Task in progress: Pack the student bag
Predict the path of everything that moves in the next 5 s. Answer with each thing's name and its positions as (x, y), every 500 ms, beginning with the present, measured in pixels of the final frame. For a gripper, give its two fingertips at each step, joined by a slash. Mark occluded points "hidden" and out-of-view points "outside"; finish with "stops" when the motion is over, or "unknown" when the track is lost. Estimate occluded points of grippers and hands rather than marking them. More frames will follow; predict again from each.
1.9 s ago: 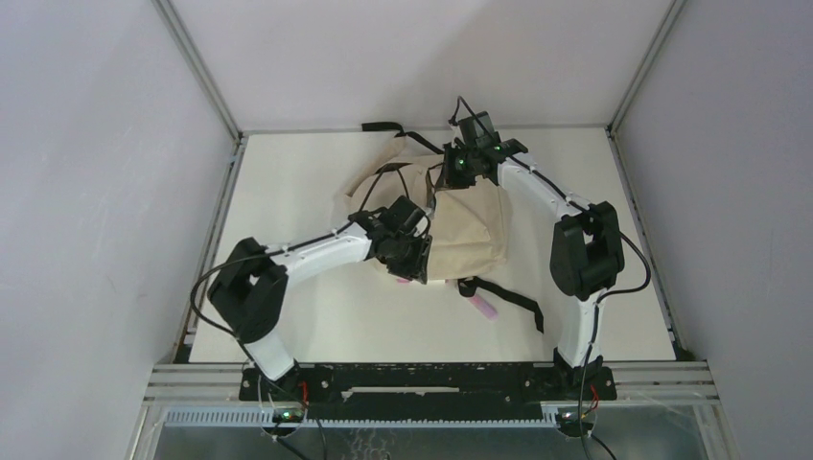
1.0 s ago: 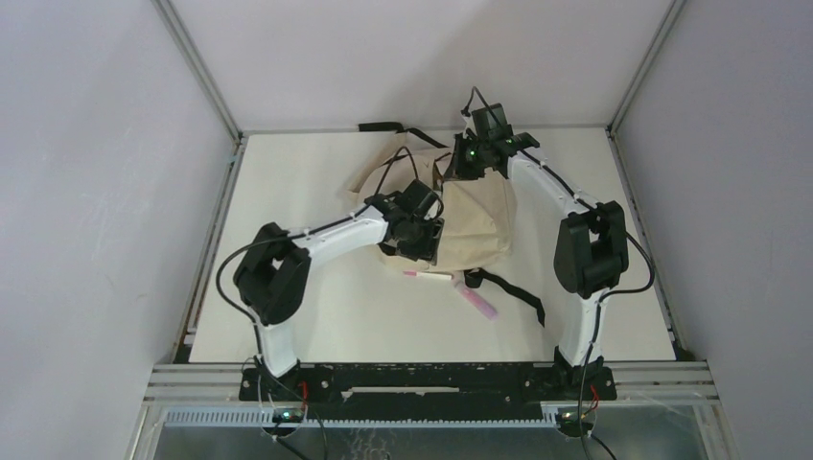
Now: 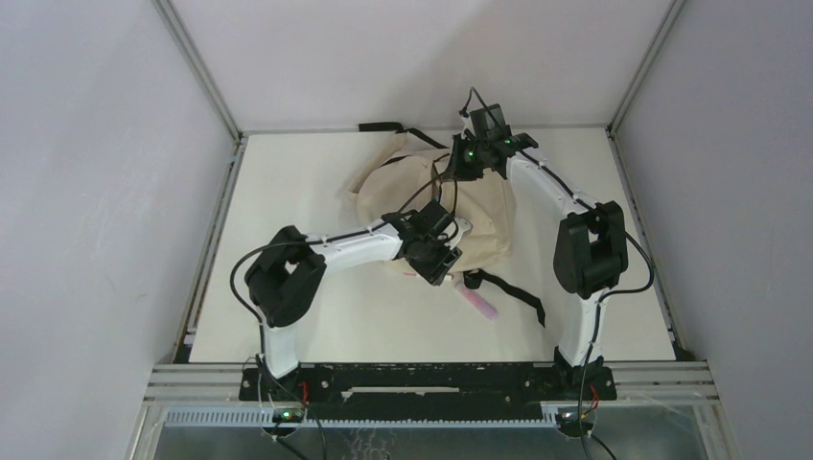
white pen with pink cap: (428, 274) (427, 277) (426, 281) (424, 290) (420, 293) (416, 284) (409, 257) (418, 216) hidden hidden hidden
robot's left gripper: (428, 271)/(440, 282) (428, 270)/(440, 282) (433, 276)/(438, 280) (426, 289)/(432, 295) (424, 295)/(427, 297) (421, 289)/(421, 289) (408, 254)/(408, 254) (420, 212)/(420, 212) (437, 197)/(437, 197) (428, 201)/(437, 197) (411, 216)/(420, 216)

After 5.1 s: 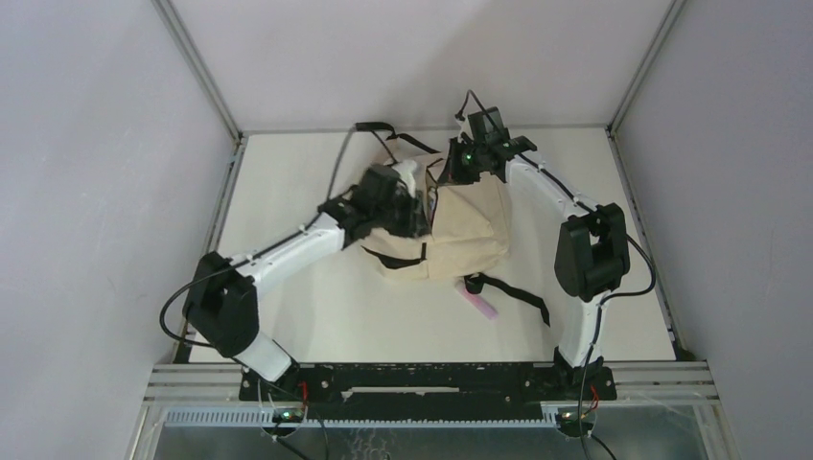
beige backpack with black straps: (431, 213) (451, 206) (462, 204) stops
pink highlighter: (476, 300) (476, 300) (476, 300) (476, 300) (473, 304) (469, 305) (469, 306) (469, 306) (469, 303) (458, 288) (433, 240)
robot's left gripper: (421, 228)/(430, 230) (448, 281)/(457, 286) (459, 285)/(475, 294) (459, 282)/(479, 289) (453, 286)/(473, 293) (446, 287)/(464, 294) (458, 280)/(471, 295) (466, 287)/(473, 305) (467, 293)/(471, 308) (452, 293)/(455, 299) (423, 251)/(429, 254)
robot's right gripper: (440, 183)/(440, 183) (476, 178)/(476, 178) stops

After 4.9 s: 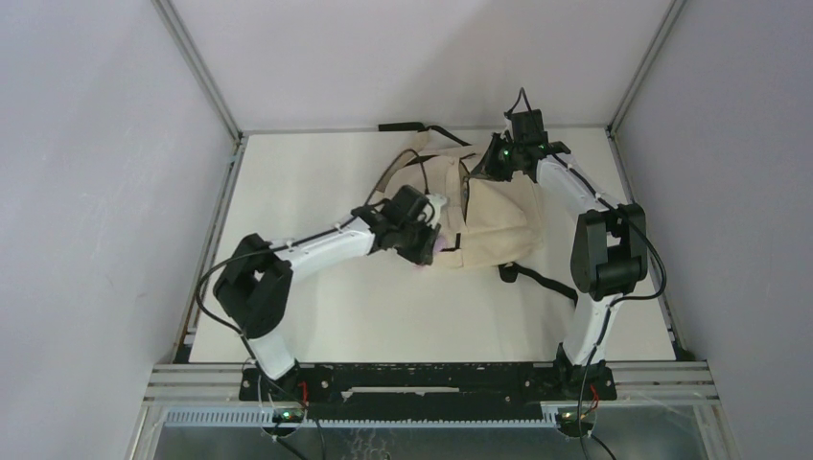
beige backpack with black straps: (461, 205) (458, 205) (452, 208) (448, 209) (443, 211) (438, 215) (437, 215) (437, 215) (437, 215) (442, 227) (441, 237)
pink highlighter: (432, 250) (438, 204) (449, 208) (451, 206) hidden hidden hidden hidden hidden hidden hidden
robot's left gripper: (425, 258)/(431, 261) (437, 206)/(443, 205) (449, 208)/(454, 206) (440, 207)/(464, 200) (423, 191)/(437, 190) (407, 197)/(419, 196) (418, 190)/(428, 188) (418, 190)/(429, 188) (428, 187)/(428, 187) (419, 188)/(419, 188) (418, 203)/(430, 201)
robot's right gripper: (472, 175)/(472, 175) (468, 176)/(468, 176) (458, 179)/(458, 179) (455, 176)/(455, 176) (449, 177)/(449, 177) (433, 203)/(443, 205) (457, 200)/(457, 200) (442, 174)/(442, 174) (441, 189)/(441, 189) (447, 210)/(447, 210) (449, 220)/(449, 220)

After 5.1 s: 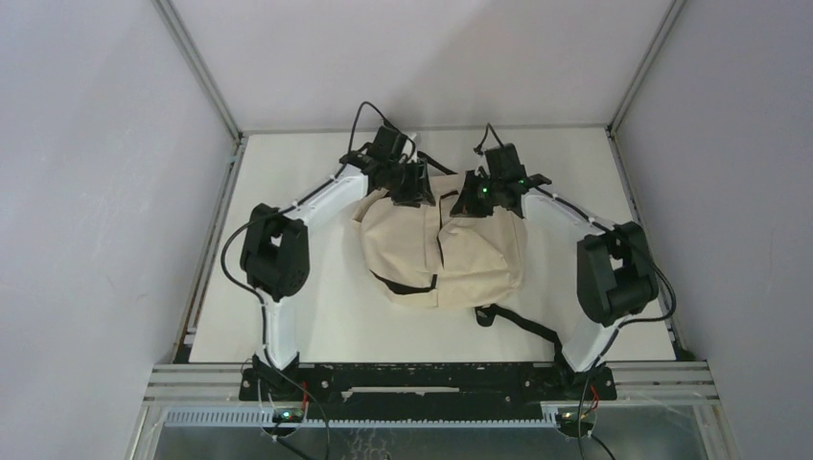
robot's left gripper: (421, 205)/(435, 203) (430, 200)/(442, 199) (432, 202)/(439, 202) (430, 203)/(441, 203) (438, 207)/(438, 207) (435, 203)/(435, 203) (436, 199)/(436, 199) (436, 199)/(436, 199) (436, 198)/(436, 198) (430, 194)/(440, 191) (425, 185)/(435, 180)
robot's right gripper: (451, 214)/(451, 214) (448, 225)/(448, 225) (455, 227)/(456, 227) (448, 229)/(449, 229) (453, 230)/(453, 230) (460, 211)/(468, 213) (451, 184)/(459, 191) (448, 184)/(455, 193) (449, 185)/(449, 185) stops

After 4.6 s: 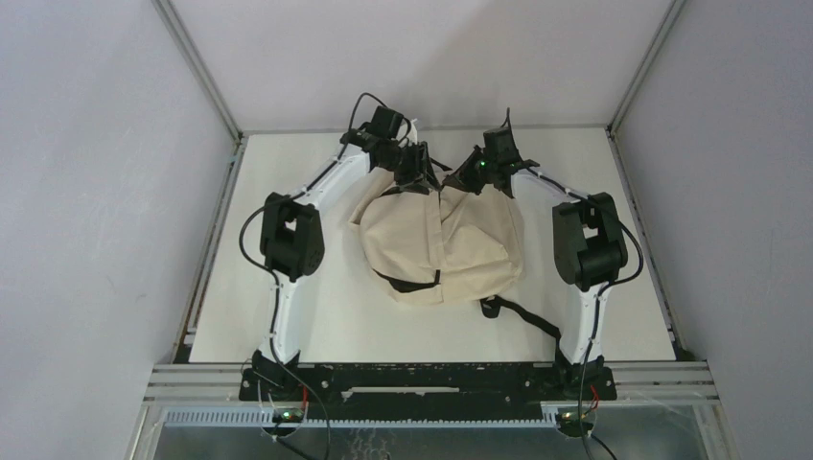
robot's right gripper: (447, 181)/(447, 181) (445, 186)/(445, 186) (445, 187)/(445, 187) (444, 189)/(444, 189) (445, 201)/(445, 201) (444, 224)/(444, 224) (444, 222)/(450, 225) (455, 192)/(464, 202) (449, 196)/(457, 207) stops

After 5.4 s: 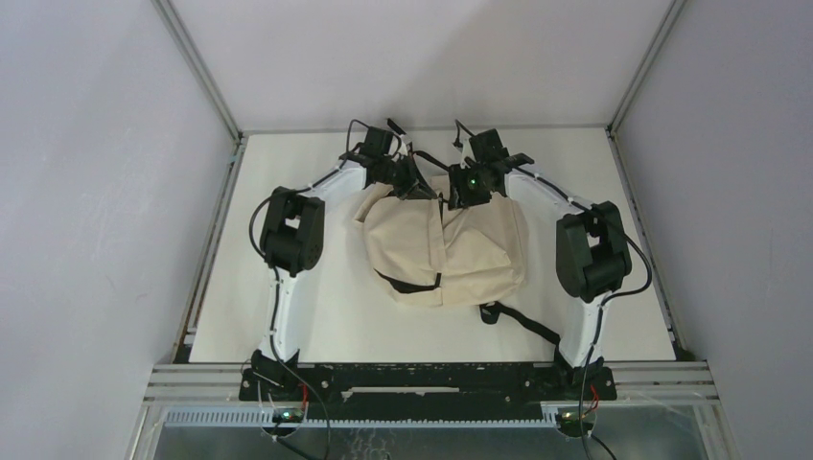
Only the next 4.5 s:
robot's left gripper: (435, 196)/(435, 196) (435, 196)/(435, 196) (435, 197)/(435, 197) (431, 200)/(441, 192) (432, 181)/(442, 175) (434, 198)/(441, 194) stops
robot's right gripper: (451, 207)/(463, 205) (449, 202)/(454, 201) (449, 206)/(449, 206) (448, 218)/(448, 218) (446, 208)/(460, 206) (445, 199)/(459, 196) (450, 205)/(456, 204) (451, 209)/(451, 209) (449, 213)/(455, 213) (454, 198)/(463, 199)

